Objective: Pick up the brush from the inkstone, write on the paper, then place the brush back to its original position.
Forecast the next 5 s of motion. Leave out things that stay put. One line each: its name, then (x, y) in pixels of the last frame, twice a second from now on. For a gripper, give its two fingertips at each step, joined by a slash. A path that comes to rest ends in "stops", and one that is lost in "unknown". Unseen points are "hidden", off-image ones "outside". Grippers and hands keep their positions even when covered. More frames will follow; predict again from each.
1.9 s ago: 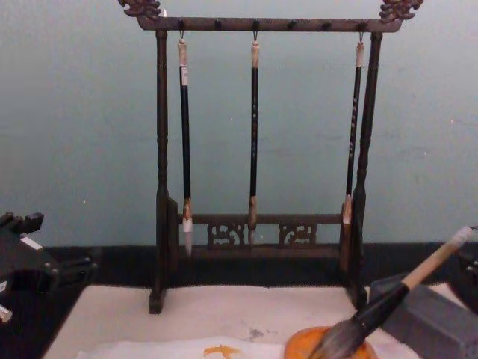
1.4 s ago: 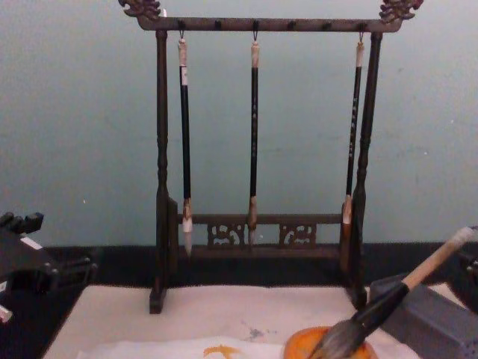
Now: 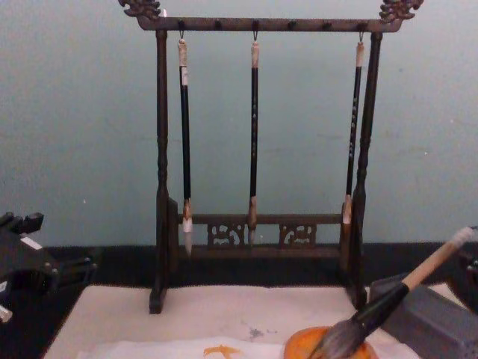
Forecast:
right gripper: (462, 258)/(477, 226) (470, 268)/(465, 233) (477, 278)/(452, 239) (467, 276)/(436, 235) (456, 274)/(421, 230) (446, 274)/(410, 229) (443, 274)/(406, 228) (443, 274)/(406, 228) (441, 271)/(408, 233) (430, 258)/(415, 242) (427, 253)/(420, 245)

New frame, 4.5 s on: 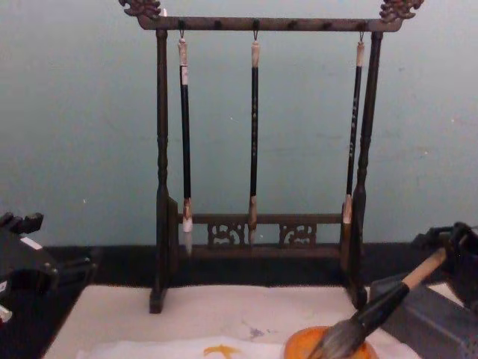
large calligraphy brush with wooden handle: (388, 298) (391, 300) (391, 298) (398, 274) (395, 247) (392, 231) (391, 226) (389, 220) (411, 230) (439, 254) (445, 269)
right gripper: (430, 258)/(415, 242) (427, 253)/(420, 245) (427, 251)/(420, 242) (429, 223)/(421, 214) (423, 189)/(417, 179) (404, 156)/(405, 148) (393, 145)/(396, 138) (382, 135)/(388, 129) (399, 139)/(406, 132) (423, 156)/(431, 148) (426, 170)/(435, 161)

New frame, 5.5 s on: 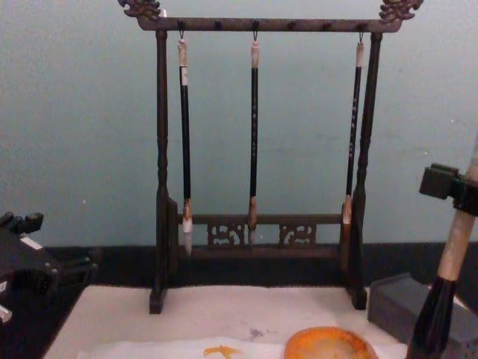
large calligraphy brush with wooden handle: (445, 281) (446, 292) (456, 290) (465, 288) (467, 273) (450, 230) (432, 232) (414, 247) (396, 261) (391, 272) (388, 283)
right gripper: (425, 183)/(434, 174) (423, 196)/(432, 185) (434, 196)/(443, 185) (443, 195)/(452, 184) (449, 177)/(458, 167) (445, 133)/(453, 127) (438, 147)/(441, 140) (430, 177)/(429, 169) (421, 207)/(417, 198) (419, 222)/(413, 212) (417, 233)/(411, 224)

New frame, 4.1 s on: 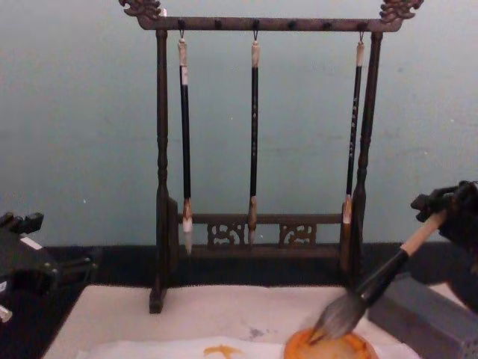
large calligraphy brush with wooden handle: (393, 264) (390, 275) (387, 285) (389, 290) (389, 293) (388, 296) stops
right gripper: (420, 213)/(415, 203) (418, 224)/(412, 215) (417, 235)/(410, 226) (420, 242)/(412, 232) (427, 250)/(411, 231) (436, 261)/(406, 224) (440, 262)/(404, 217) (443, 260)/(406, 215) (472, 266)/(435, 224) (444, 209)/(477, 213) (397, 233)/(450, 225)

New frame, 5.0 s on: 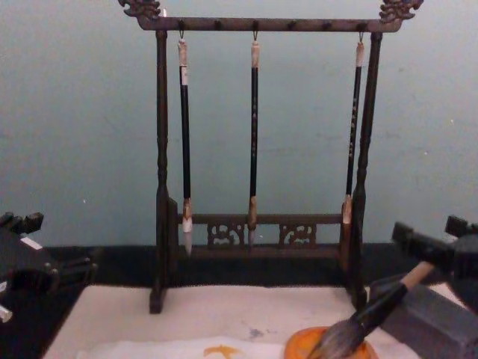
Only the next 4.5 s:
right gripper: (397, 233)/(450, 225) (391, 244)/(444, 230) (385, 254)/(438, 234) (379, 263)/(432, 238) stops

